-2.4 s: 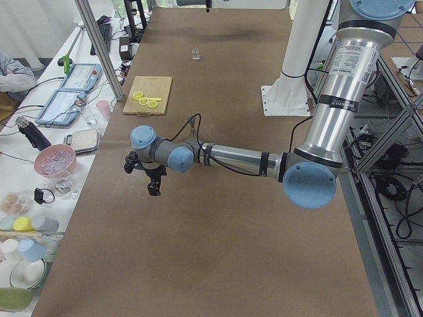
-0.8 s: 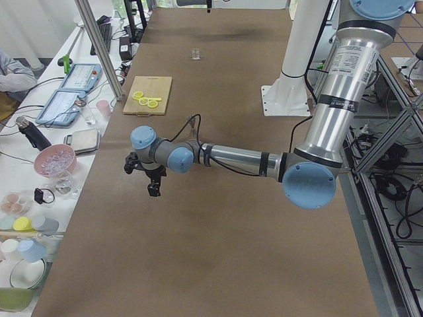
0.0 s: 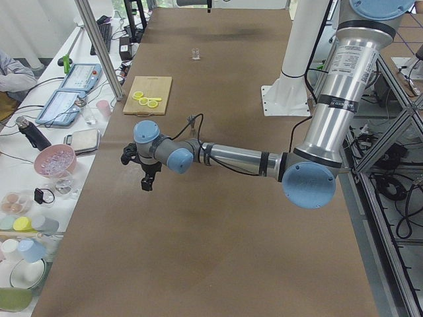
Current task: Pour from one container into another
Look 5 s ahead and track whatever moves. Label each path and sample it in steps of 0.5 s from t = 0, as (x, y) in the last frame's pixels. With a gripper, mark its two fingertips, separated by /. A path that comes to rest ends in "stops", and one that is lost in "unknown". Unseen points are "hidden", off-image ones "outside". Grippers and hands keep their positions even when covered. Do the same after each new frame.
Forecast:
robot's left gripper: (150, 188)/(159, 171) (149, 173)/(162, 158) (171, 149)/(186, 138) (176, 129)/(191, 123) (180, 120)/(193, 115) (189, 115)/(201, 108) (199, 116)/(210, 108) (204, 119)/(214, 110) (206, 120)/(214, 111) (206, 128)/(210, 118) (209, 133)/(212, 122)
robot's right gripper: (210, 14)/(210, 9) (211, 14)/(211, 9) (211, 15)/(211, 10) (210, 15)/(210, 10) (207, 15)/(207, 11) (206, 23)/(202, 20) (207, 37)/(199, 35) (208, 39)/(197, 37) (208, 42)/(196, 40) (206, 45)/(194, 43) (204, 48)/(193, 46)

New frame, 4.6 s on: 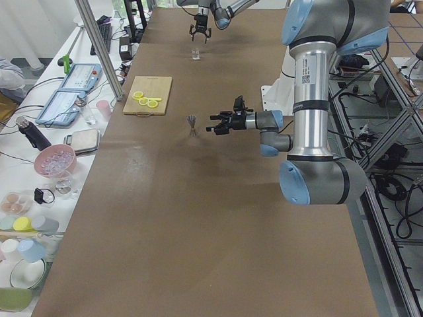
steel jigger: (192, 126) (192, 126) (192, 126) (192, 126) (192, 126) (192, 126) (192, 126) (192, 126) (192, 126) (192, 122) (192, 111)
robot's left gripper: (206, 129)/(210, 119) (210, 133)/(212, 122) (210, 130)/(212, 119) (204, 125)/(206, 115) (197, 125)/(198, 115) (192, 128)/(192, 119) (190, 130)/(190, 120) (189, 132)/(189, 124) (189, 131)/(188, 125) (188, 125)/(188, 123) (188, 106)/(188, 103)
robot's right gripper: (206, 46)/(194, 43) (204, 48)/(192, 47) (204, 52)/(193, 51) (206, 54)/(194, 54) (205, 56)/(194, 55) (203, 56)/(191, 55) (202, 56)/(191, 56) stops

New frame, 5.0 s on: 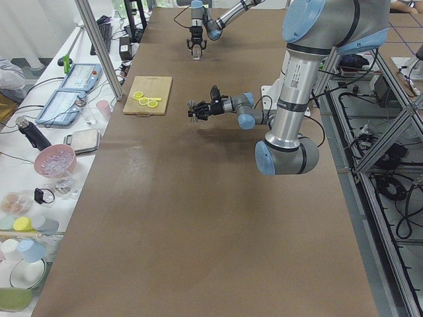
steel jigger: (192, 111) (194, 97) (195, 83) (197, 69) (197, 64) (195, 63) (193, 64) stops
small clear glass cup: (196, 54) (193, 51) (190, 48) (187, 45) (183, 36) (182, 29) (184, 22) (185, 27) (187, 32) stops
robot's left gripper: (188, 106)/(188, 104) (189, 87)/(189, 85) (191, 81)/(191, 78) (193, 72)/(194, 70) (194, 67)/(195, 65) (192, 67)/(193, 65) (189, 68)/(190, 66) stops
robot's right gripper: (202, 58)/(194, 57) (201, 58)/(194, 58) (198, 55)/(192, 54) (190, 49)/(184, 48) (185, 43)/(178, 42) (187, 32)/(179, 31) (188, 27)/(181, 26) (190, 30)/(182, 29) (191, 38)/(183, 37) stops

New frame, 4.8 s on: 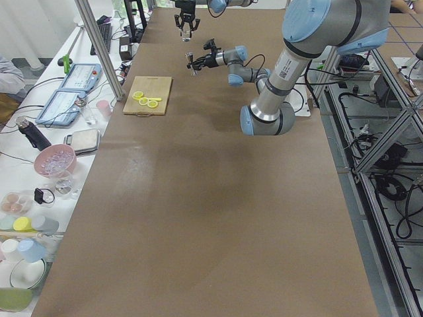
small clear glass cup: (186, 35) (187, 37) (187, 39) (188, 40) (186, 42) (185, 45) stops
robot's right gripper: (190, 41)/(182, 39) (191, 43)/(183, 42) (192, 46)/(184, 44) (191, 46)/(183, 45) (189, 49)/(181, 48) (189, 51)/(181, 50) stops

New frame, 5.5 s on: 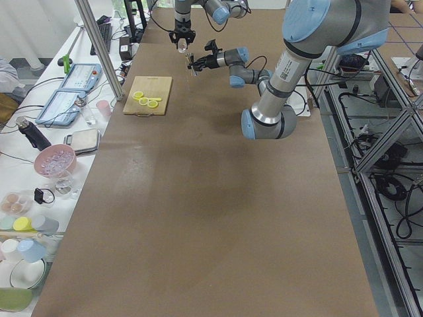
small clear glass cup: (182, 46) (184, 46) (186, 46) (187, 46) (188, 47) (189, 47) (189, 47) (188, 42) (186, 36) (184, 30) (187, 28)
robot's right gripper: (186, 51)/(178, 51) (187, 50)/(178, 51) (189, 51)/(181, 51) (191, 50)/(183, 51) (193, 51)/(185, 52) (193, 51)/(185, 52) (194, 52)/(186, 53) (191, 46)/(183, 47) (187, 33)/(179, 33) (187, 32)/(179, 31) (192, 34)/(184, 34)

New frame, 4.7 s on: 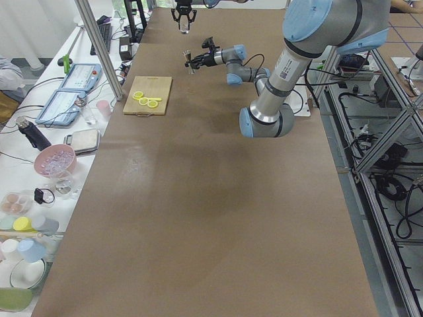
steel jigger: (189, 62) (189, 61) (186, 67) (181, 82) (177, 105) (180, 138) (183, 159) (187, 167) (190, 175) stops
small clear glass cup: (184, 27) (189, 29) (194, 31) (196, 34) (196, 40) (197, 44) (197, 49) (199, 53) (200, 57) stops
robot's left gripper: (185, 66)/(187, 64) (185, 65)/(186, 64) (183, 68)/(184, 67) (176, 80)/(177, 78) (174, 109)/(175, 106) (178, 141)/(180, 139) (178, 169)/(179, 166) (184, 178)/(184, 174) stops
robot's right gripper: (188, 33)/(180, 33) (194, 35)/(187, 35) (200, 34)/(192, 35) (200, 38)/(193, 38) (200, 44)/(194, 44) (201, 48)/(195, 49) (201, 53)/(195, 54) (203, 58)/(196, 59) (204, 60)/(198, 61) stops

